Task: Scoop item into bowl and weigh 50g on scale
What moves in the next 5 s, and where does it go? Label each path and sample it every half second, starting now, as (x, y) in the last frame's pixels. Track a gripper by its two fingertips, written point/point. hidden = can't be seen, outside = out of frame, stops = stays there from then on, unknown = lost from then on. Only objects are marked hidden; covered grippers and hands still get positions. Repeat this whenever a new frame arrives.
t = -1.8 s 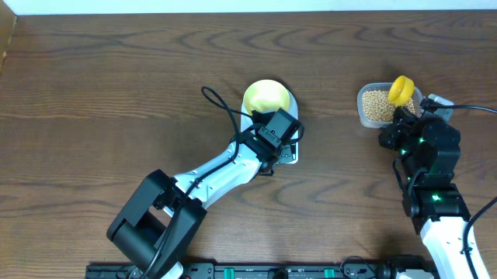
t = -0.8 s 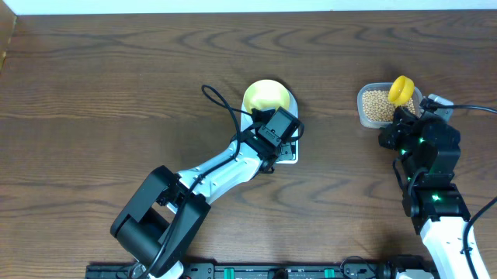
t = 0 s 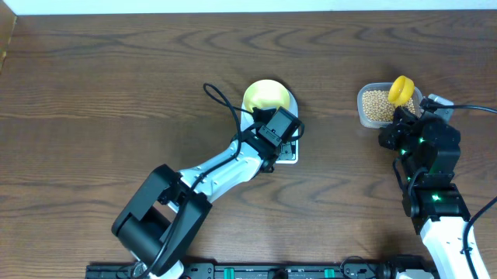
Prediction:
yellow measuring scoop: (401, 93) (404, 84) (398, 78) (383, 81) (370, 86) (359, 92) (353, 99) stops
robot's left gripper: (275, 145)/(276, 145) (218, 133)/(258, 131) (171, 118)/(210, 131) (169, 108)/(206, 131) (176, 93)/(211, 121) (187, 108)/(215, 141) (186, 108)/(215, 140) (186, 108)/(215, 140) (184, 114)/(213, 146) (186, 126)/(209, 163) (188, 126)/(209, 162)
robot's right gripper: (398, 109)/(398, 109) (402, 101)/(402, 101) (396, 95)/(396, 95) (389, 97)/(389, 97) (365, 108)/(365, 108) (362, 109)/(362, 109) (361, 114)/(361, 114) stops

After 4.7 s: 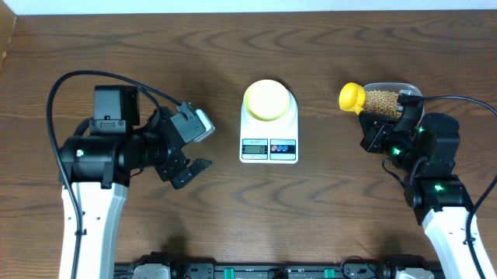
yellow measuring scoop: (353, 99) (353, 99) (353, 99) (357, 102) (365, 118) (373, 127) (371, 127) (364, 129) (371, 143) (396, 132) (404, 110)
robot's right gripper: (361, 114)/(361, 114) (361, 114)/(361, 114) (361, 114)/(361, 114) (362, 119)/(362, 119) (378, 129)/(378, 129) (384, 135)/(384, 135) (377, 135)/(377, 135) (370, 129)/(370, 129) (376, 153)/(376, 153) (399, 143)/(399, 143) (407, 119)/(407, 119)

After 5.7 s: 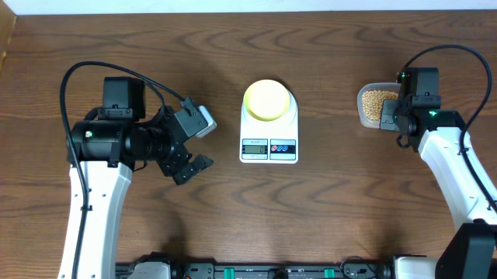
yellow measuring scoop: hidden hidden hidden (389, 107) (390, 109) (391, 109) (395, 107) (399, 104) (400, 99) (394, 93) (372, 92)
robot's right gripper: (400, 112)/(400, 112) (396, 114)/(396, 114) (382, 120)/(382, 120) (387, 121)/(387, 121) (384, 125)/(384, 125) (389, 125)/(389, 125) (394, 122)/(394, 122) (403, 120)/(403, 120) (403, 116)/(403, 116) (400, 111)/(400, 111) (380, 110)/(380, 110)

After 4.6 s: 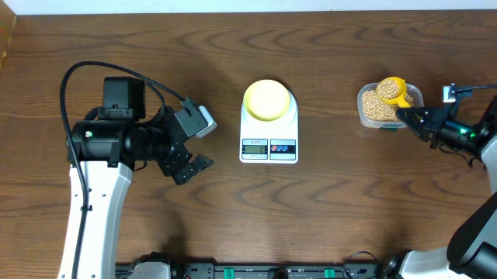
yellow measuring scoop: (393, 92) (367, 91) (346, 84) (314, 71) (299, 67) (298, 67) (300, 65) (295, 65) (287, 78) (281, 84) (280, 85)
robot's right gripper: (398, 111)/(398, 111) (374, 110)/(374, 110) (355, 104)/(355, 104) (324, 90)/(324, 90) (310, 88)/(310, 88) (310, 87)/(310, 87) (311, 86)/(311, 86) (307, 85)/(307, 85) (296, 99)/(296, 99) (288, 105)/(288, 105) (287, 105)/(287, 105)

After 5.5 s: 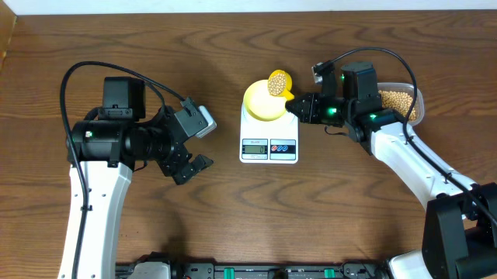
yellow measuring scoop: (280, 85) (279, 87) (278, 90) (276, 92) (277, 92) (278, 91) (277, 92) (276, 93) stops

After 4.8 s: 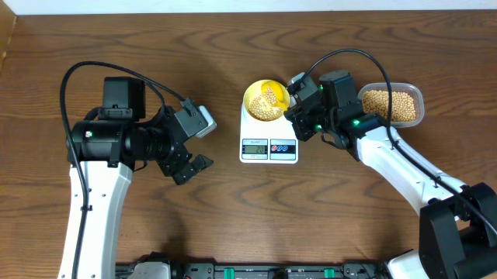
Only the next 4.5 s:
yellow measuring scoop: (274, 95) (273, 95) (273, 95) (272, 95) (271, 93) (308, 96) (355, 100) (379, 109) (383, 114) (385, 115)
robot's right gripper: (286, 114)/(286, 114) (287, 114)/(287, 114) (288, 113)/(288, 113) (289, 112)/(289, 112) (287, 111)/(287, 111) (292, 99)/(292, 99) (353, 113)/(353, 113) (380, 131)/(380, 131) (380, 134)/(380, 134) (383, 134)/(383, 134)

